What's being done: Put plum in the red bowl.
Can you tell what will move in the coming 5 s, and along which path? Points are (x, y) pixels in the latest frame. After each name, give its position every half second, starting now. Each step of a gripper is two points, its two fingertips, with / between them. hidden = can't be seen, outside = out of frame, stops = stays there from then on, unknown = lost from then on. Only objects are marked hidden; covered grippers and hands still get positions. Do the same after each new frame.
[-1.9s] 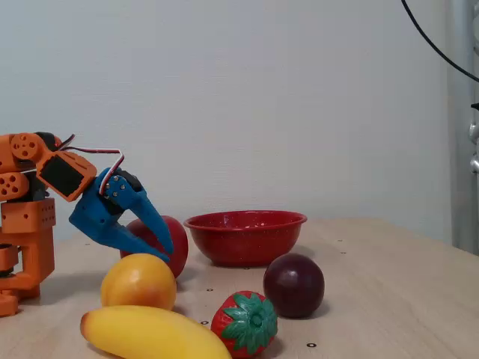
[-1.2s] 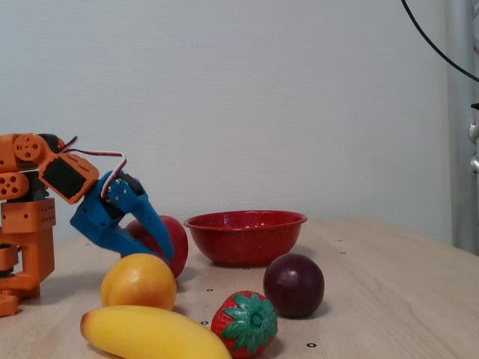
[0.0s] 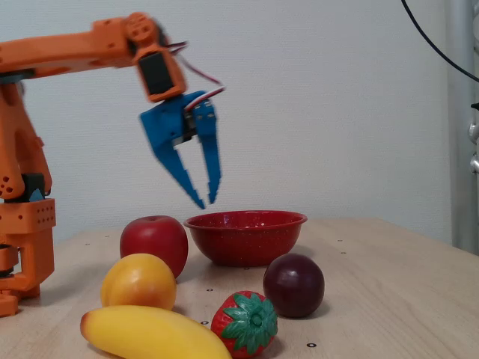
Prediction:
blue robot gripper: (204, 208)/(212, 203) (222, 224)/(285, 206) (236, 253)/(332, 223) (247, 289)/(362, 249) (259, 298)/(370, 257) (260, 302)/(372, 263) (260, 301)/(372, 262) (260, 301)/(368, 271) (260, 301)/(364, 276) (260, 301)/(352, 286) (260, 301)/(339, 294)

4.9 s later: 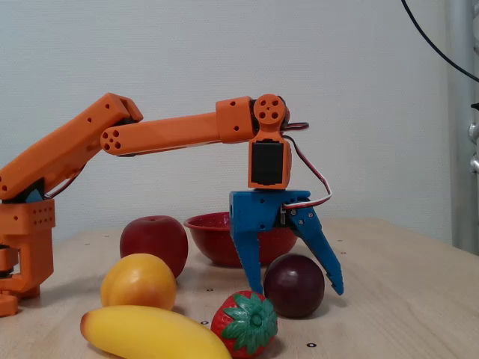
dark purple plum: (293, 286) (293, 286) (275, 229) (257, 172) (227, 148) (242, 175) (256, 204) (265, 230) (267, 236) stops
blue robot gripper: (260, 301)/(341, 294) (262, 300)/(332, 295) (246, 247)/(313, 236) (231, 195)/(294, 176) (208, 170)/(257, 149) (231, 195)/(264, 170) (234, 215)/(267, 193) (229, 230)/(267, 213) (228, 193)/(243, 185) (215, 179)/(219, 172) (204, 196)/(206, 187)

